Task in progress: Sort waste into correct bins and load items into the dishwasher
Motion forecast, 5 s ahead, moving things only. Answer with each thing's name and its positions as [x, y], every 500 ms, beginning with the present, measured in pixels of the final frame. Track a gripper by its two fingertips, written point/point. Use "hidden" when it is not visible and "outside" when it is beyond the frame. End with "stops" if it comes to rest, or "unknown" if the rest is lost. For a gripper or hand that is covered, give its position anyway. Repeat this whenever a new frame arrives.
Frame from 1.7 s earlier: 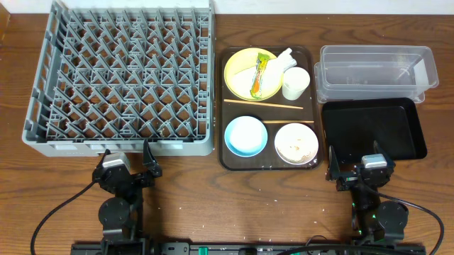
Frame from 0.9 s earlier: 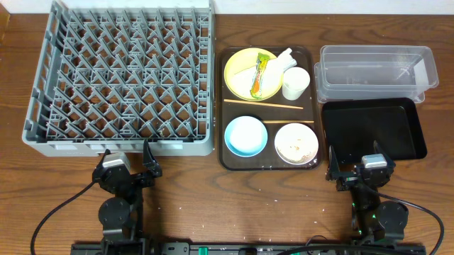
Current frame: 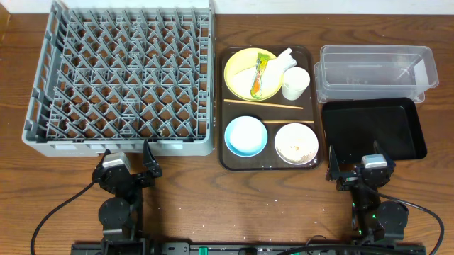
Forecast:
green and orange snack wrapper: [260, 75] [260, 75] [260, 75] [260, 75] [260, 75] [260, 75] [260, 75] [260, 75] [259, 75] [258, 76] [275, 66]
white paper napkin: [267, 72] [267, 72] [267, 72] [267, 72] [267, 72] [267, 72] [267, 72] [267, 72] [267, 72] [267, 72] [284, 62]
robot's left gripper: [110, 151]/[145, 143] [110, 150]/[145, 142] [101, 121]/[141, 116] [101, 112]/[141, 107] [107, 122]/[146, 118] [111, 129]/[149, 125] stops
robot's right gripper: [332, 146]/[373, 142] [337, 140]/[380, 136] [344, 129]/[390, 123] [332, 100]/[376, 87] [289, 54]/[321, 35] [241, 45]/[269, 35] [224, 53]/[249, 44] [234, 53]/[264, 58] [242, 67]/[268, 75] [256, 77]/[256, 77] [252, 69]/[252, 69]

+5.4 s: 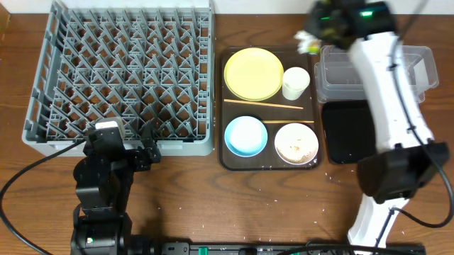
green and orange snack wrapper: [314, 46] [353, 69] [355, 81] stops
white paper napkin: [318, 41] [361, 66] [356, 75] stops
white bowl: [297, 144] [297, 144] [297, 144] [297, 144] [297, 144] [298, 143] [303, 140] [296, 140] [325, 127] [355, 116] [360, 118]
rice and food scraps: [297, 147] [297, 147] [297, 147] [297, 147] [297, 147] [299, 146] [304, 143] [299, 142] [328, 137] [358, 134] [355, 138]
robot's right gripper: [327, 29]/[327, 29] [361, 54]/[366, 59] [346, 46]/[369, 62] [298, 85]/[323, 91] [270, 130]/[289, 130] [272, 139]/[287, 139] [282, 142]/[282, 142] [279, 136]/[279, 136] [341, 109]/[341, 109] [359, 106]/[359, 106] [370, 105]/[370, 105]

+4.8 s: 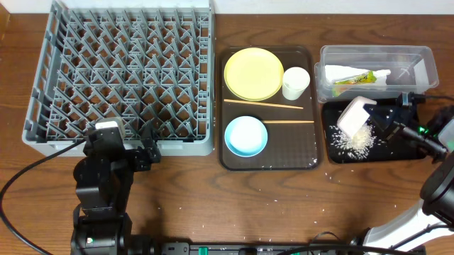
white bowl: [355, 117] [367, 119] [371, 120] [364, 123] [326, 133] [303, 141] [302, 145] stops
white cup: [295, 83] [295, 83] [295, 83] [295, 83] [295, 83] [295, 83] [295, 83] [295, 83] [293, 83] [295, 58] [277, 43]
robot's left gripper: [111, 129]/[149, 125] [111, 129]/[149, 125] [111, 129]/[149, 125] [111, 129]/[149, 125] [111, 129]/[149, 125] [111, 129]/[149, 125] [111, 129]/[149, 125] [111, 130]/[149, 125] [112, 133]/[150, 129] [124, 125]/[158, 120] [187, 119]/[199, 103]
robot's right gripper: [365, 106]/[365, 106] [383, 107]/[383, 107] [383, 110]/[383, 110] [374, 113]/[374, 113] [305, 126]/[305, 126] [282, 144]/[282, 144] [275, 130]/[288, 130] [296, 70]/[314, 75] [300, 83]/[307, 85] [300, 78]/[300, 78] [283, 44]/[283, 44]

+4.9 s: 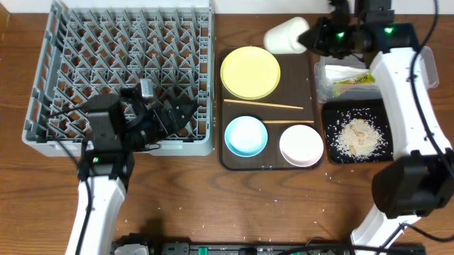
white cup: [287, 37] [240, 70] [212, 94] [206, 103] [202, 107] [202, 101] [197, 86] [178, 79] [182, 104] [189, 125] [192, 128]
robot's left gripper: [180, 113]/[196, 102] [203, 107]/[206, 95] [207, 113]/[208, 99] [207, 112]/[208, 99] [206, 110]/[207, 97] [205, 107]/[206, 99] [196, 85]/[196, 78] [170, 84]/[175, 69] [163, 104]/[185, 96] [178, 123]/[199, 120] [173, 122]/[204, 118]
robot's right gripper: [296, 40]/[296, 40] [247, 69]/[247, 69] [212, 93]/[212, 93] [210, 104]/[210, 104] [209, 107]/[209, 107] [206, 108]/[208, 109] [251, 78]/[261, 85] [272, 65]/[293, 68] [282, 76]/[305, 78] [283, 79]/[307, 81] [279, 76]/[303, 78]

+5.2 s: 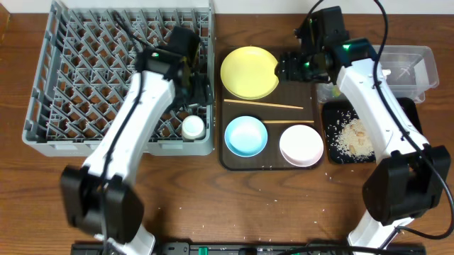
robot's left gripper: [171, 105]/[204, 99] [165, 97]/[201, 90] [211, 112]/[242, 112] [256, 131]/[284, 137] [251, 125]/[277, 135] [225, 110]/[247, 121] [231, 127]/[244, 135] [234, 138]/[235, 139] [208, 90]/[209, 90] [221, 106]/[237, 110] [232, 130]/[247, 134]
robot's right gripper: [276, 70]/[300, 72] [271, 95]/[291, 97] [310, 77]/[335, 83] [325, 75]/[353, 83] [326, 75]/[354, 83] [325, 74]/[355, 83] stops

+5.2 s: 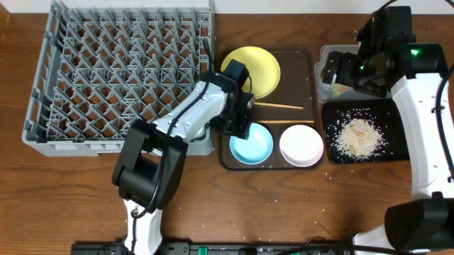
light blue bowl: [251, 143] [255, 146] [254, 139] [241, 119] [189, 69] [160, 63] [178, 73] [183, 79] hidden hidden hidden
robot's left gripper: [235, 134]/[247, 137] [240, 140]/[249, 143] [243, 143]/[244, 144] [231, 111]/[232, 111] [152, 65]/[153, 65] [149, 64]/[150, 64] [164, 69]/[165, 69] [167, 84]/[175, 86] [181, 94]/[205, 99] [219, 91]/[249, 94] [224, 93]/[253, 101]

